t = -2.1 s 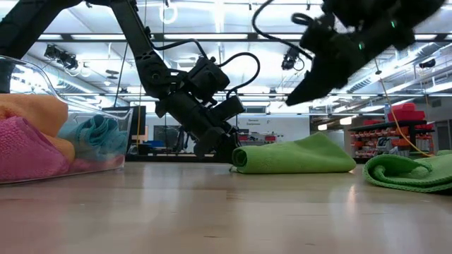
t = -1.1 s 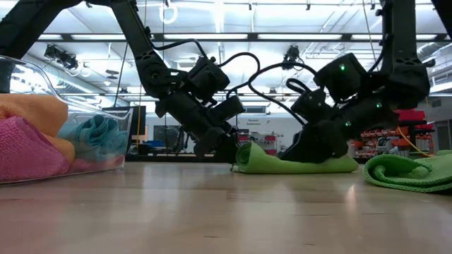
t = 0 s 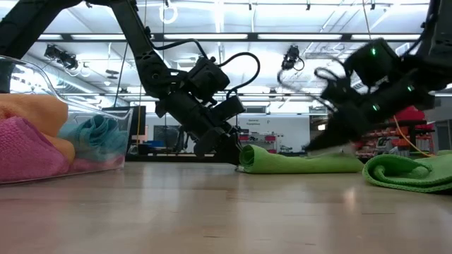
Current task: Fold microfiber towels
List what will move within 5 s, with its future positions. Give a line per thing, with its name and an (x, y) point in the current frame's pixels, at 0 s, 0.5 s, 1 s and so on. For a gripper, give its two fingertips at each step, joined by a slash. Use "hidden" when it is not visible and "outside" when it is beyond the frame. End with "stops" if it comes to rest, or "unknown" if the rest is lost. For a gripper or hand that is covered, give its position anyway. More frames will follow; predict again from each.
green microfiber towel with white tag: (298, 162) (299, 162) (299, 163) (300, 163) (301, 163) (301, 164) (301, 163) (304, 163) (306, 163) stops
robot's right gripper: (305, 152)/(305, 153) (288, 124)/(288, 125) (248, 141)/(248, 141) (246, 143)/(246, 144) (244, 164)/(245, 164) (244, 145)/(243, 145) (250, 143)/(248, 144) (283, 175)/(281, 175) (307, 134)/(307, 133) (336, 163)/(337, 161) (330, 154)/(331, 153)

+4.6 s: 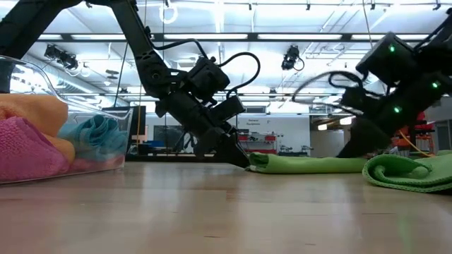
robot's left gripper: (247, 179)/(247, 179) (247, 179)/(247, 179) (247, 179)/(247, 179) (246, 179)/(246, 179) (241, 169)/(240, 169) (242, 173)/(239, 175) (255, 165)/(236, 182) (280, 139)/(258, 161) (309, 136)/(296, 155) (302, 154)/(281, 182) (297, 165)/(279, 187)
robot's right gripper: (336, 162)/(337, 161) (336, 163)/(337, 162) (302, 131)/(303, 131) (265, 152)/(267, 153) (259, 172)/(259, 173) (277, 133)/(275, 135) (310, 93)/(309, 95) (316, 89)/(314, 90) (313, 86)/(312, 87) stops

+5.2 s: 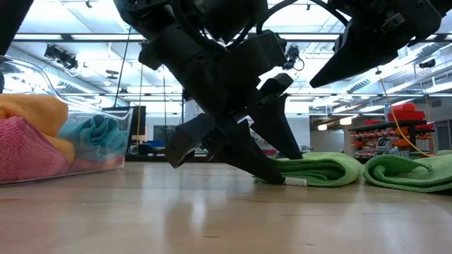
green microfiber towel with white tag: (309, 169) (311, 169) (297, 163) (280, 157) (263, 151) (262, 149) (272, 150) (279, 150) (280, 153) stops
robot's left gripper: (295, 167)/(275, 190) (280, 184)/(274, 191) (263, 171)/(262, 172) (246, 148)/(243, 149) (219, 125)/(214, 124) (244, 121)/(240, 120) (269, 131)/(266, 130) (282, 129)/(280, 129) (288, 141)/(287, 142) (289, 146)/(285, 150) (283, 118)/(276, 121)
robot's right gripper: (313, 85)/(312, 86) (321, 102)/(320, 103) (319, 145)/(319, 144) (291, 137)/(292, 136) (291, 146)/(292, 144) (293, 164)/(293, 162) (303, 174)/(304, 172) stops

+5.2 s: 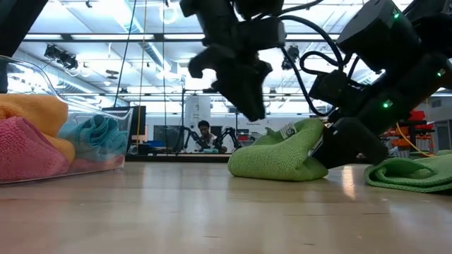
green microfiber towel with white tag: (281, 155) (281, 155) (281, 155) (281, 155) (278, 158) (273, 159) stops
robot's left gripper: (264, 118)/(256, 120) (249, 131)/(247, 132) (245, 128)/(244, 128) (263, 109)/(260, 108) (281, 147)/(280, 147) (272, 162)/(271, 163) (274, 129)/(271, 129) (257, 138)/(252, 142) (235, 143)/(231, 145) (227, 123)/(226, 124) (208, 108)/(207, 108)
robot's right gripper: (304, 173)/(304, 172) (315, 162)/(314, 160) (337, 138)/(336, 137) (342, 115)/(340, 114) (324, 96)/(322, 96) (302, 118)/(300, 118) (313, 99)/(310, 100) (317, 135)/(299, 123) (321, 148)/(291, 118) (303, 143)/(277, 119) (290, 154)/(260, 128)

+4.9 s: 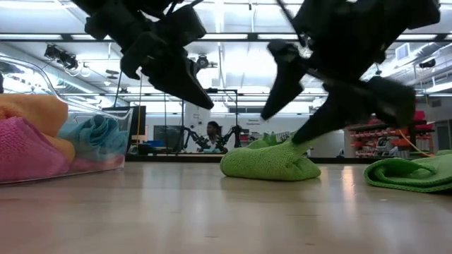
green microfiber towel with white tag: (273, 158) (273, 158) (270, 158) (267, 159) (259, 152) (245, 130) (228, 103) (217, 90) (204, 89) (151, 80) (83, 50)
robot's left gripper: (213, 107)/(212, 107) (200, 104)/(199, 103) (203, 100)/(202, 100) (203, 99)/(203, 99) (204, 89)/(200, 88) (217, 104)/(208, 108) (223, 101)/(217, 106) (226, 97)/(223, 98) (213, 98)/(213, 98) (159, 92)/(158, 91) (33, 30)/(30, 23)
robot's right gripper: (291, 143)/(262, 119) (307, 162)/(273, 136) (315, 179)/(282, 152) (298, 177)/(277, 161) (273, 163)/(269, 160) (256, 125)/(254, 124) (234, 97)/(233, 97) (223, 80)/(221, 81) (240, 66)/(233, 71) (257, 85)/(252, 87) (263, 97)/(257, 98)

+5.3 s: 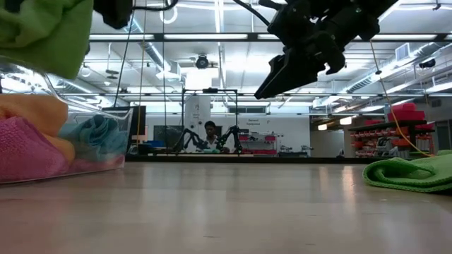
green microfiber towel with white tag: (42, 32) (18, 44) (6, 54) (10, 81) (16, 96) (18, 97) (22, 95) (22, 95) (21, 97) (19, 99) (17, 101)
robot's left gripper: (12, 24)/(7, 14) outside outside outside outside outside outside outside outside (19, 117)/outside outside
robot's right gripper: (263, 97)/(256, 98) (260, 93)/(254, 94) (256, 88)/(251, 90) (255, 87)/(250, 89) (254, 86)/(250, 88) (253, 85)/(249, 87) stops

